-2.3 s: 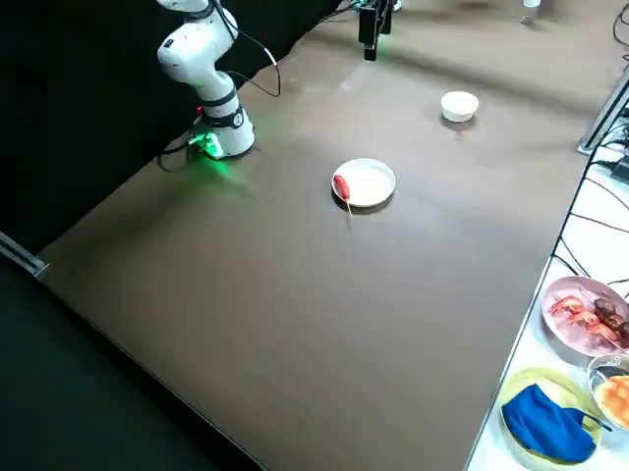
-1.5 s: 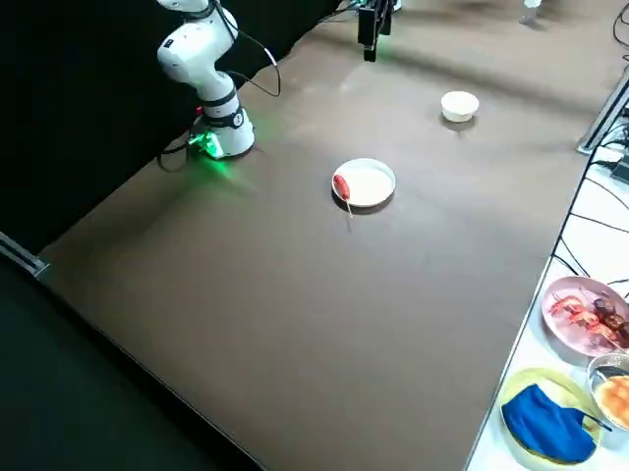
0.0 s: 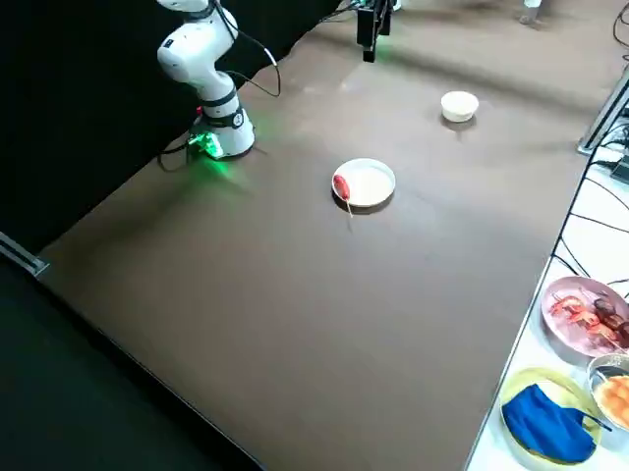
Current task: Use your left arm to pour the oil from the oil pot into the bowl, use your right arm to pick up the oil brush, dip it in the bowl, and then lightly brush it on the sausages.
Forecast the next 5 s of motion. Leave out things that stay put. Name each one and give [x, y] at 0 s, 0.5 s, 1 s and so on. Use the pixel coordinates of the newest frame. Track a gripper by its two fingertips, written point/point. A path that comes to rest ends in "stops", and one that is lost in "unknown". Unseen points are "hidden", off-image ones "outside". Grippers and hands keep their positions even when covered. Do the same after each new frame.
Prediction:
clear oil bottle: [531, 8] [532, 7] [534, 7] [541, 5] [553, 2] [550, 11] [532, 29] [499, 53] [490, 61] [493, 62] [507, 44]
robot's left gripper: outside outside outside outside outside [546, 6]/[563, 11] [526, 31]/[543, 37] [489, 58]/[505, 65] [467, 78]/[483, 82] [472, 77]/[489, 81] [511, 37]/[528, 42]
robot's right gripper: [371, 60]/[384, 36] [370, 60]/[384, 36] [370, 60]/[384, 36] [370, 61]/[383, 36] [370, 61]/[384, 36] [375, 57]/[388, 30] [379, 57]/[390, 30] [385, 68]/[394, 41] [397, 99]/[405, 71] [394, 115]/[404, 87] [407, 111]/[417, 82]

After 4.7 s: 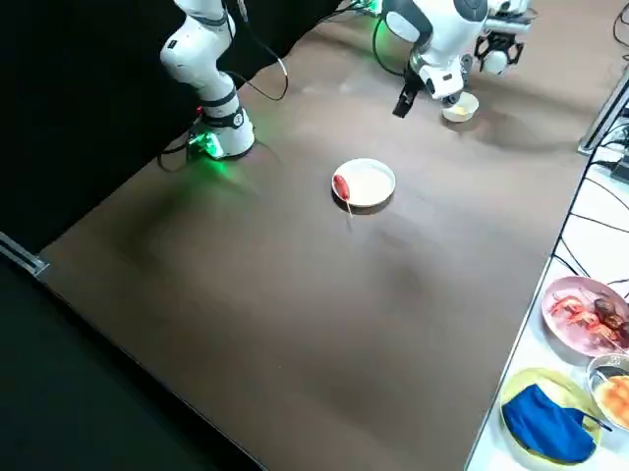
clear oil bottle: [494, 63] [514, 34] [533, 6] [536, 4] [535, 8] [534, 12] stops
small oil brush: [459, 117] [459, 117] [459, 117] [459, 117] [459, 117] [458, 117] [458, 116] [458, 114] [457, 110] [455, 101] [453, 92]
robot's left gripper: [483, 71]/[500, 74] [520, 22]/[536, 29] outside/[545, 2] outside outside/[546, 1] [528, 5]/[543, 7] [527, 0]/[550, 6] outside outside outside outside
robot's right gripper: [397, 114]/[408, 85] [419, 108]/[429, 79] [457, 110]/[464, 89] [460, 117]/[465, 101] [460, 122]/[465, 107] [458, 122]/[462, 111] [459, 120]/[461, 113] [460, 119]/[462, 113] [464, 111]/[465, 109] [465, 100]/[466, 98] [461, 85]/[461, 84]

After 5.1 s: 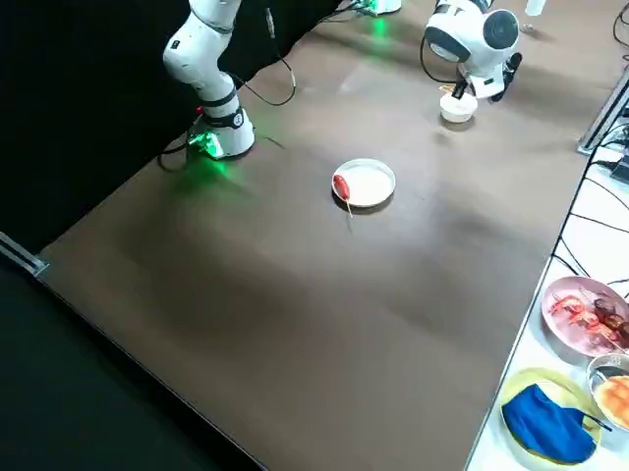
small oil brush: [453, 91] [420, 109] [377, 145] [368, 161] [364, 174] [361, 185] [362, 180] [363, 174] [352, 162] [367, 181] [395, 160]
robot's right gripper: [459, 86]/[460, 85] [426, 107]/[426, 106] [386, 145]/[387, 143] [377, 161]/[377, 159] [374, 172]/[374, 171] [375, 183]/[375, 181] [385, 184]/[384, 182] [377, 169]/[377, 167] [369, 159]/[368, 157] [380, 178]/[380, 176] [424, 128]/[424, 126]

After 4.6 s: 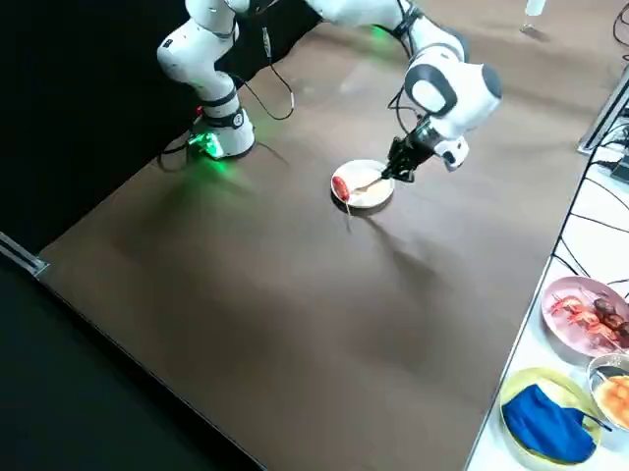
small oil brush: [370, 184] [401, 154] [433, 123] [458, 100] [458, 104] [457, 108] [457, 112] [459, 115] stops
robot's right gripper: [387, 177]/[386, 175] [431, 112]/[431, 110] [466, 85]/[467, 84] [469, 92]/[470, 91] [468, 101]/[469, 100] [464, 105]/[466, 103] [461, 111]/[468, 104] [458, 114]/[472, 100] [455, 114]/[468, 98] [437, 92]/[448, 71] [425, 60]/[437, 37]

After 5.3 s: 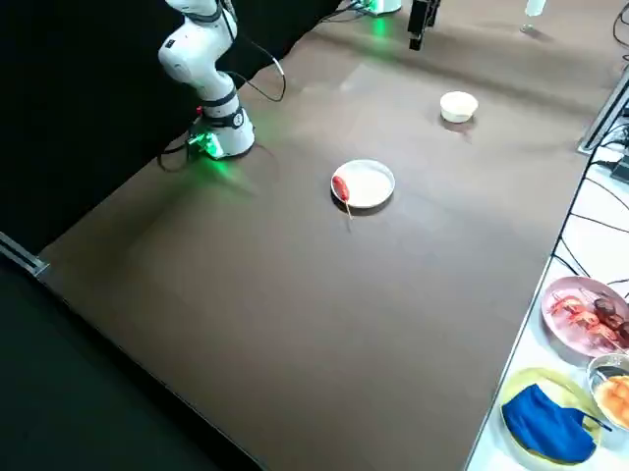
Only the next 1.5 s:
robot's right gripper: [417, 48]/[429, 26] [389, 56]/[398, 34] [372, 54]/[386, 32] [366, 49]/[381, 28]

